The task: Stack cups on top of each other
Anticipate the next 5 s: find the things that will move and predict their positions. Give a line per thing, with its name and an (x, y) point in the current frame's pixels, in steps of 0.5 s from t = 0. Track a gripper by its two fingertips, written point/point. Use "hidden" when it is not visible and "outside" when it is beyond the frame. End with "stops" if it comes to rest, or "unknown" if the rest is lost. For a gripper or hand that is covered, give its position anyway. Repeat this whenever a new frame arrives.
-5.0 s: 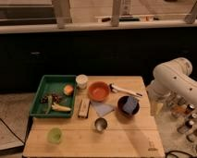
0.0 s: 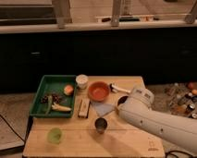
robot's right gripper: (140, 127)/(120, 110) (139, 127)/(118, 112) (133, 124)/(121, 116) (129, 122)/(123, 118) (127, 121)/(124, 119) (126, 120)/(124, 120) stops

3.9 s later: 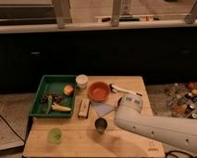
robot's right gripper: (125, 120)/(123, 120) (125, 120)/(123, 120) (125, 120)/(123, 120) (128, 119)/(117, 118) (129, 118)/(106, 116) (123, 119)/(100, 119) (116, 122)/(93, 124) (112, 126)/(90, 128) (110, 128)/(88, 129) (111, 128)/(89, 128) (108, 128)/(93, 128)

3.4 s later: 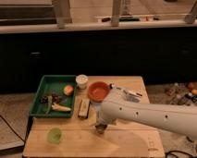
metal cup: (101, 125) (101, 125) (101, 125) (101, 125) (102, 125) (103, 125) (104, 124) (104, 120) (103, 116) (103, 113) (103, 109)
robot's right gripper: (112, 126)/(90, 128) (110, 127)/(89, 129) (110, 128)/(89, 128) (109, 128)/(92, 128) (104, 127)/(99, 127) (103, 127)/(101, 127) (103, 126)/(102, 126) (103, 123)/(102, 123) (104, 120)/(102, 120) (103, 117)/(102, 117) (101, 113)/(100, 113)

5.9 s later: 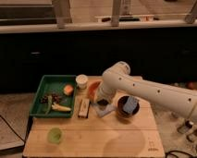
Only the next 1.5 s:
metal cup: (103, 103) (107, 98) (99, 99) (87, 104)
robot's right gripper: (101, 103)/(100, 103) (105, 99)/(104, 99) (97, 102)/(95, 101) (85, 106)/(84, 106)

